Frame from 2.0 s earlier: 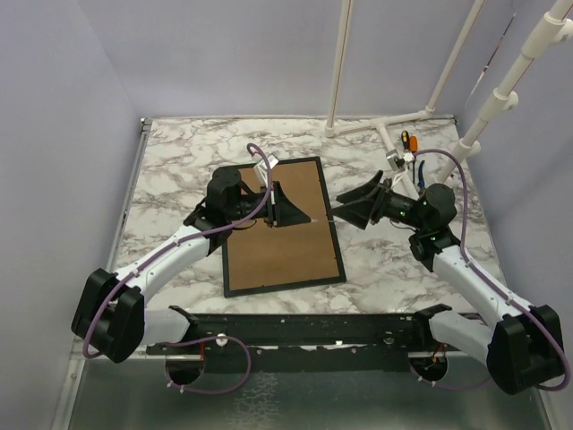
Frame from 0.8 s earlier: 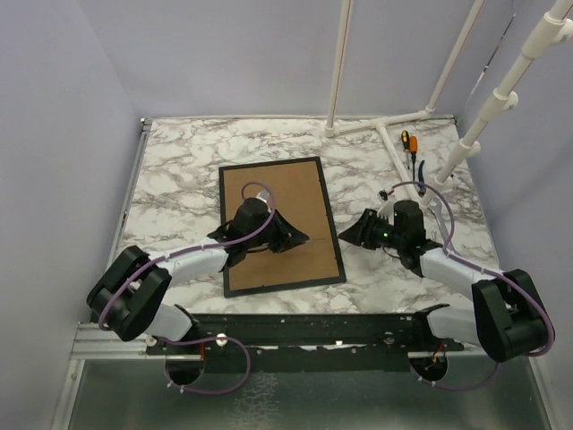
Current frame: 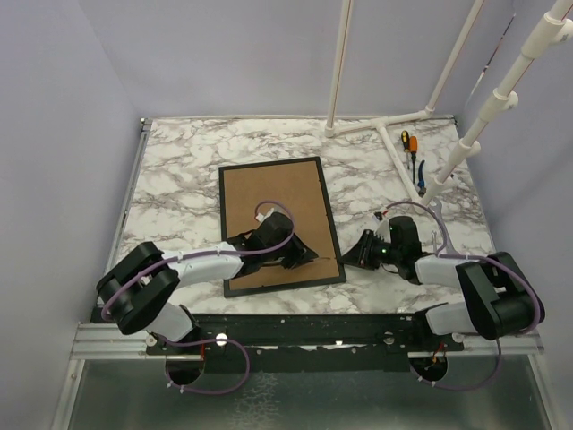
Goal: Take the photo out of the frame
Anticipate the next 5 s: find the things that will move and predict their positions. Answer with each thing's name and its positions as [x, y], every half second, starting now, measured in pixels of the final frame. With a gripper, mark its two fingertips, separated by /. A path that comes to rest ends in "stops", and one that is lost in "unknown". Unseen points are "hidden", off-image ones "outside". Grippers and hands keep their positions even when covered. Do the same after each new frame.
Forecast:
robot's left gripper: [315, 257]/[316, 256] [318, 255]/[319, 255] [316, 256]/[317, 255] [316, 255]/[317, 255] [318, 255]/[319, 254] [313, 252]/[314, 252] [307, 255]/[308, 254] [302, 257]/[302, 256] [308, 255]/[309, 255] [314, 256]/[315, 255] [316, 256]/[317, 255]

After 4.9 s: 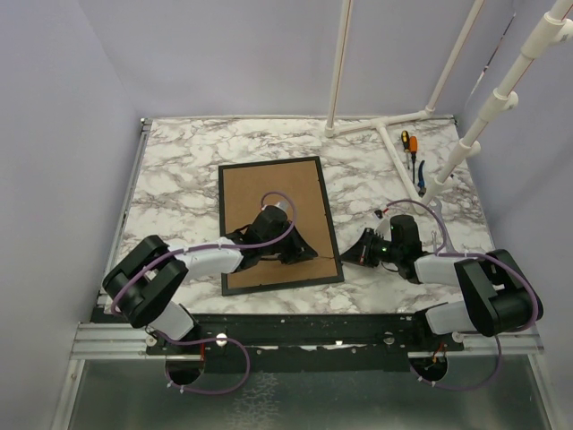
thin screwdriver: [312, 255] [312, 255] [313, 255] [316, 253] [325, 247] [334, 245] [326, 236] [314, 225] [302, 215] [303, 211] [305, 211]
robot's left gripper: [316, 256]/[317, 255] [316, 255]/[317, 255] [319, 255]/[319, 254] [320, 254]/[320, 253] [329, 250]/[330, 249] [336, 248]/[337, 248] [300, 229]/[301, 228] [299, 219]/[300, 218] [303, 213]/[304, 212] [308, 211]/[309, 211] [310, 210]/[310, 209]
robot's right gripper: [340, 257]/[340, 257] [339, 257]/[340, 257] [339, 256]/[340, 257] [340, 256]/[340, 256] [341, 253]/[341, 253] [340, 253]/[341, 253] [337, 255]/[337, 255] [337, 226]/[341, 227] [331, 218]/[334, 219] stops

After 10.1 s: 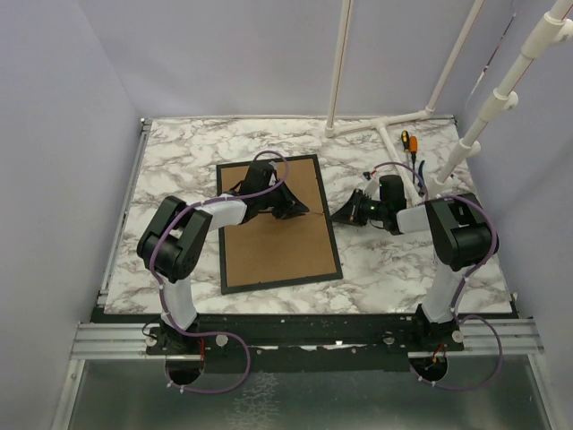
black picture frame with brown backing: [275, 222] [273, 222] [271, 222] [271, 222] [271, 222] [272, 220] [272, 214] [274, 208] [278, 200] stops
thin screwdriver: [303, 211] [299, 212] [297, 213] [296, 213] [296, 212] [297, 211] [300, 209] [305, 206] [315, 202] [319, 203] [323, 204]
robot's left gripper: [307, 211]/[308, 210] [302, 211]/[303, 211] [298, 212]/[299, 211] [298, 211]/[299, 211] [299, 211]/[299, 210] [300, 211]/[301, 210] [302, 210]/[303, 210] [310, 206]/[310, 205] [318, 205]/[319, 204] [320, 206]/[321, 206] [322, 207]/[323, 207]

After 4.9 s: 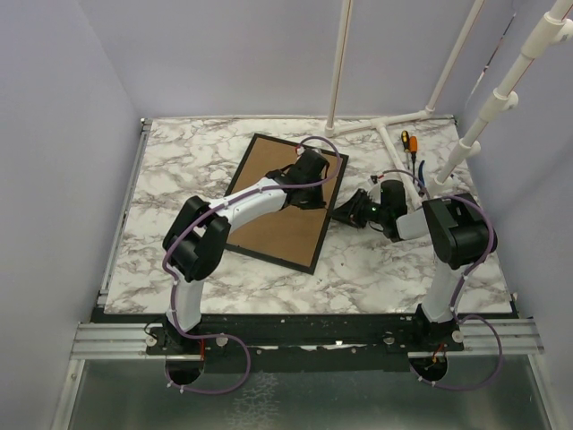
black picture frame with brown backing: [281, 201] [281, 201] [281, 201] [280, 202] [280, 201] [277, 201] [271, 208] [271, 213] stops
thin screwdriver: [322, 204] [324, 205] [314, 204] [308, 206] [313, 206] [309, 202] [305, 201] [307, 195] [304, 189] [294, 185] [290, 190]
robot's left gripper: [322, 207]/[323, 207] [324, 207]/[325, 207] [315, 209]/[316, 209] [306, 200]/[307, 201] [317, 203]/[318, 203] [312, 201]/[312, 201] [307, 201]/[308, 202] [313, 199]/[314, 200] [306, 182]/[307, 182] [301, 182]/[301, 182] [295, 189]/[295, 189]
robot's right gripper: [330, 214]/[332, 216] [331, 213]/[332, 214] [333, 209]/[336, 211] [336, 196]/[350, 204] [334, 189]/[344, 195] [331, 187]/[336, 189] [327, 205]/[330, 205] [323, 206]/[335, 209] [341, 192]/[352, 196] [336, 190]/[344, 194] [337, 172]/[348, 177]

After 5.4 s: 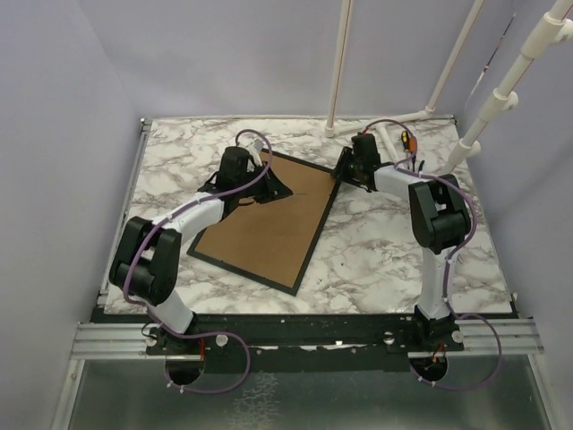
thin screwdriver: [286, 193] [282, 189] [281, 190] [293, 180] [302, 177] [307, 178] [309, 179] stops
robot's left gripper: [290, 192]/[291, 192] [282, 189]/[283, 188] [282, 190]/[283, 190] [295, 178]/[296, 178] [305, 176]/[305, 176] [310, 179]/[310, 178] [311, 180]/[312, 180] [312, 181]/[313, 180] [313, 181]/[313, 180] [314, 181]/[315, 180] [321, 180]/[321, 180]

